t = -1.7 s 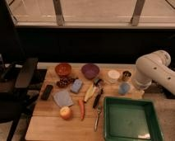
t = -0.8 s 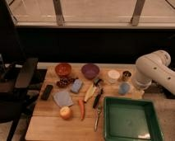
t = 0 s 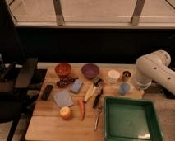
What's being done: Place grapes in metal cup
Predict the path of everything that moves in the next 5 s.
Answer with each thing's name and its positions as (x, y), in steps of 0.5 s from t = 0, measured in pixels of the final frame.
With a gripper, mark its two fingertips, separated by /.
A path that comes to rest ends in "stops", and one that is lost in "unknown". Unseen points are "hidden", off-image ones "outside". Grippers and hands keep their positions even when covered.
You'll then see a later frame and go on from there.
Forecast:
robot's right gripper: (134, 100)/(130, 84) (134, 100)/(130, 84) (130, 93)/(125, 77) (112, 85)/(104, 70) (106, 84)/(98, 69) (102, 83)/(93, 69) (88, 83)/(79, 70) (78, 85)/(68, 74) (75, 86)/(66, 75) (72, 86)/(63, 76) (65, 88)/(55, 79)

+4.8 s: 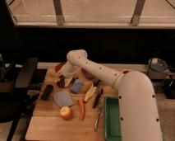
bunch of dark red grapes: (66, 82) (66, 82) (66, 83) (65, 83) (65, 80) (70, 70) (79, 62) (83, 60) (89, 57) (104, 55) (120, 56)
robot's right gripper: (66, 87)/(56, 77) (65, 89)/(55, 80) (67, 89)/(58, 81) (64, 86)/(62, 84) (63, 81)/(63, 80) (68, 71)/(68, 71) (82, 63)/(82, 62) (82, 63)/(82, 62) (86, 60)/(86, 59) (104, 56)/(104, 55) (120, 56)/(120, 55)

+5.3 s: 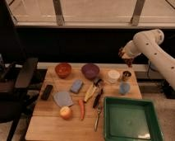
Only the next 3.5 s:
bunch of dark red grapes: (126, 57) (126, 57) (128, 60) (129, 64) (128, 65) (128, 68) (128, 70) (128, 71)
robot's right gripper: (123, 57)/(123, 56) (123, 57)/(123, 56) (125, 60)/(125, 59) (127, 63)/(127, 62) (126, 64)/(126, 63) (125, 68)/(126, 65) (126, 75)/(129, 64) (126, 76)/(130, 65)

